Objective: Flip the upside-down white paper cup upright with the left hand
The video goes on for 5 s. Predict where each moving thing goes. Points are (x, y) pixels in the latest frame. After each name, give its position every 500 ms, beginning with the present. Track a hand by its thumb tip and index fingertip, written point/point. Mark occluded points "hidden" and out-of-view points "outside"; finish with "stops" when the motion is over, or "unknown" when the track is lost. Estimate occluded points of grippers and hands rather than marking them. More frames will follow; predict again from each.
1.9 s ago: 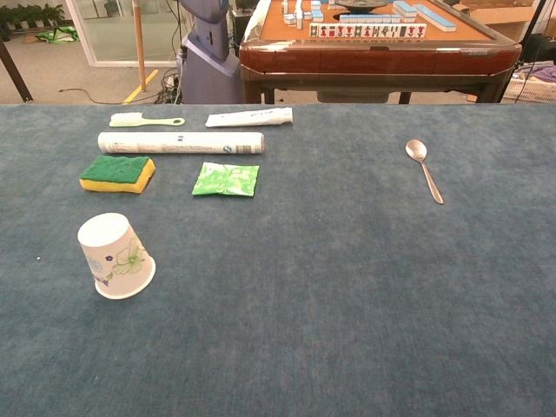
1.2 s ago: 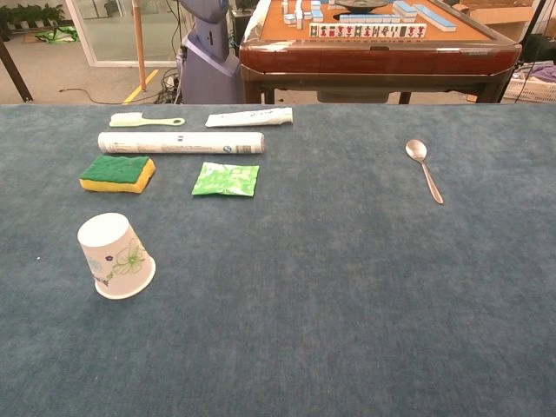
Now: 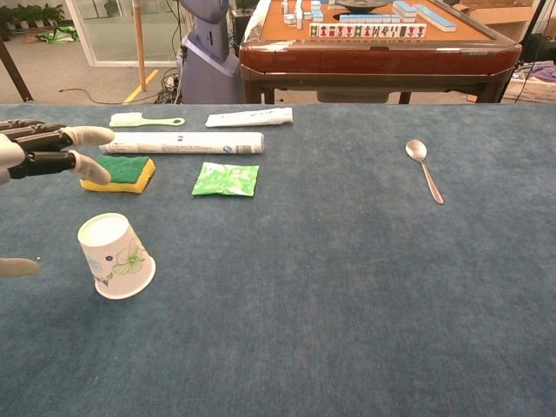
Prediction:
white paper cup with flower print: (116, 256) (116, 256) (116, 256) (114, 258) (109, 259) (108, 236) (122, 219) (123, 218) (118, 238) (115, 244) (113, 245)
five-fingered robot hand: (38, 267)/(108, 181) (69, 268)/(132, 199) (80, 264)/(132, 208) (89, 259)/(124, 219) (87, 259)/(118, 220) (79, 237)/(107, 194) (91, 222)/(113, 179) (95, 225)/(111, 184) (89, 248)/(107, 207) (70, 254)/(94, 185) (50, 253)/(88, 173)

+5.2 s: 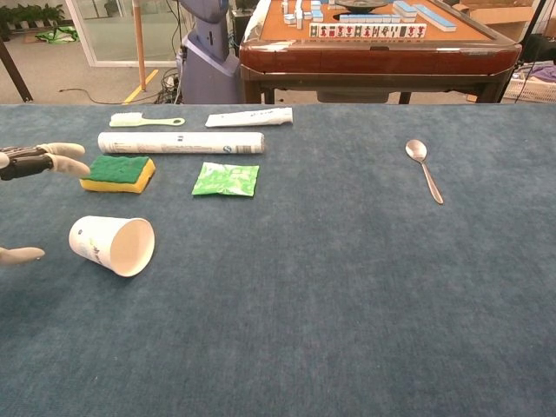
white paper cup with flower print: (112, 246) (112, 246) (112, 246) (112, 246) (112, 246) (111, 246) (109, 247) (111, 230) (111, 213) (106, 213) (100, 221)
five-fingered robot hand: (43, 253)/(88, 173) (54, 255)/(112, 182) (83, 256)/(136, 198) (95, 258)/(146, 205) (100, 261)/(143, 216) (99, 262)/(137, 220) (103, 260)/(129, 226) (107, 239)/(121, 205) (104, 218)/(116, 182) (99, 216)/(108, 179) (93, 228)/(101, 187)

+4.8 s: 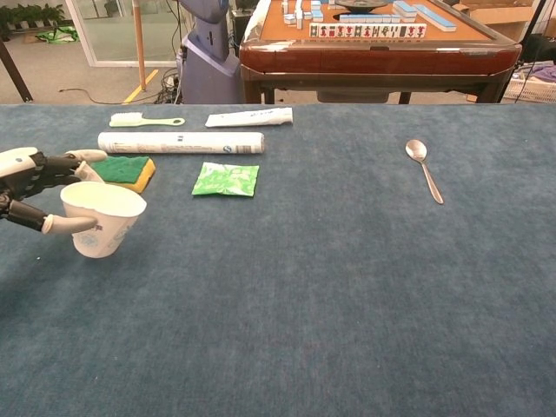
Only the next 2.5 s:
white paper cup with flower print: (102, 218) (99, 224) (86, 226) (76, 228) stops
five-fingered robot hand: (96, 222)/(103, 185) (90, 234)/(98, 189) (62, 227)/(79, 155) (29, 224)/(56, 130) outside outside

